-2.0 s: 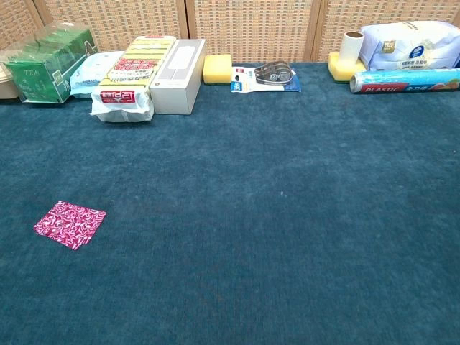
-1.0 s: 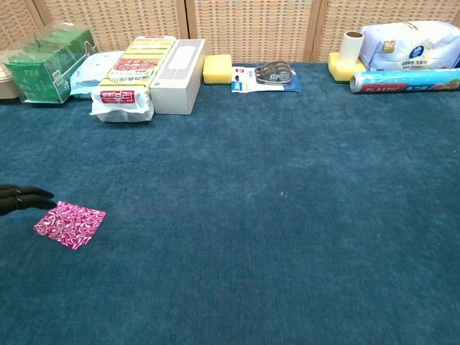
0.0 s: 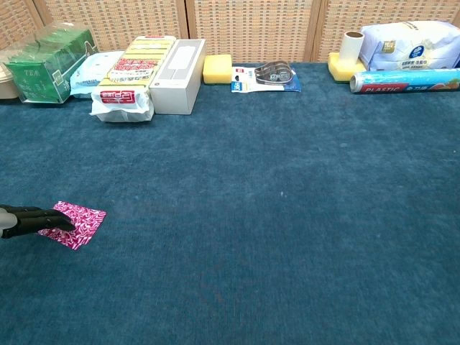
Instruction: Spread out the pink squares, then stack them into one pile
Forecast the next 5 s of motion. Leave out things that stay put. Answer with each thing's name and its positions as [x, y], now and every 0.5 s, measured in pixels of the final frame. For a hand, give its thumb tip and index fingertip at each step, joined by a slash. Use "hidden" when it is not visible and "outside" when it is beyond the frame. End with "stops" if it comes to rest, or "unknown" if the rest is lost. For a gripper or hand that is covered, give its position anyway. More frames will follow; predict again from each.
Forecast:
pink patterned square: [71, 226] [86, 216] [100, 209] [123, 199] [136, 194] [142, 192] stops
pink patterned square: [70, 224] [72, 224] [73, 222] [73, 222] [73, 222] [73, 222] [73, 222] [73, 222] [73, 222] [74, 214] [74, 192]
five-fingered robot hand: [0, 316]/[75, 229] [3, 312]/[93, 226] [32, 296]/[111, 218] [63, 280]/[134, 206] [81, 270]/[149, 200] [86, 267]/[155, 196] [54, 271]/[136, 193] [17, 288]/[93, 209] [0, 306]/[75, 225] [0, 300]/[78, 222] [5, 272]/[78, 200]

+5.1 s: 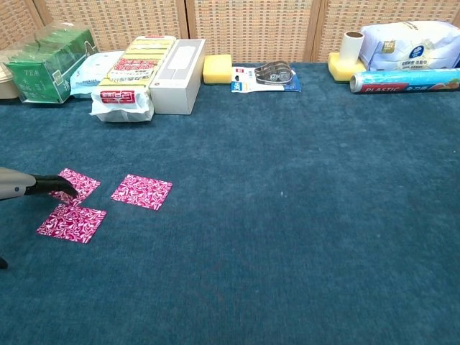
pink patterned square: [73, 188] [73, 170] stops
five-fingered robot hand: [6, 265]/[78, 195] [22, 236]/[79, 170] [22, 236]/[81, 157] [36, 251]/[88, 183] [49, 254]/[90, 198] [56, 252]/[88, 205] [60, 242]/[87, 206] [59, 237]/[87, 205] [58, 231]/[84, 198] [60, 241]/[84, 208] [59, 239]/[84, 206]

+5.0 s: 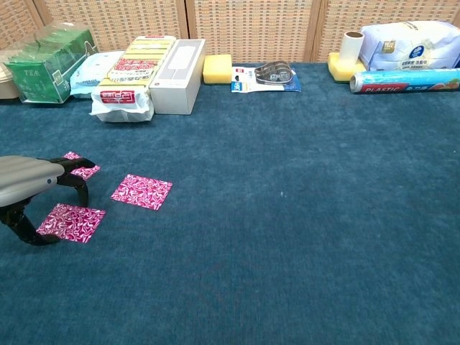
pink patterned square: [71, 223] [70, 219] [89, 201] [121, 186] [144, 189] [144, 189] [146, 185] stops
five-fingered robot hand: [59, 239]/[84, 206] [57, 234]/[82, 202] [75, 214]/[100, 183] [107, 198]/[130, 170] [131, 201]/[151, 174] [130, 201]/[151, 174] [131, 202]/[156, 169] [133, 206]/[157, 168] [116, 188]/[142, 150] [61, 168]/[94, 130] [48, 182]/[84, 148]

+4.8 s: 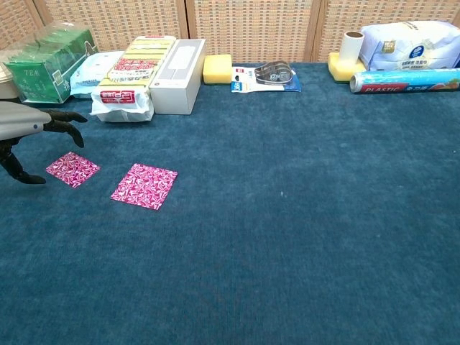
pink patterned square: [73, 170] [73, 170] [73, 170] [68, 170] [73, 162] [117, 163] [144, 177] [147, 180] [149, 183] [148, 184] [143, 190]
pink patterned square: [148, 182] [148, 182] [148, 182] [148, 182] [148, 182] [148, 182] [148, 182] [148, 182] [148, 182] [147, 183] [142, 190]
five-fingered robot hand: [45, 181]/[82, 147] [52, 183]/[88, 150] [57, 183]/[90, 152] [60, 182]/[82, 162] [65, 174]/[87, 155] [110, 175]/[132, 155] [137, 190]/[157, 169] [138, 192]/[157, 169] [137, 193]/[161, 163] [134, 197]/[158, 167] [123, 203]/[149, 172]

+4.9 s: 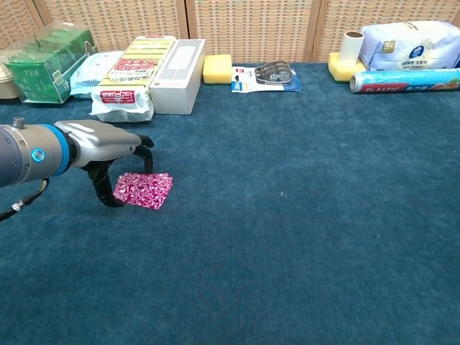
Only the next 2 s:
five-fingered robot hand: [123, 204]/[149, 173] [125, 197]/[151, 166] [141, 206]/[166, 175] [137, 202]/[164, 171] [119, 175]/[162, 113]

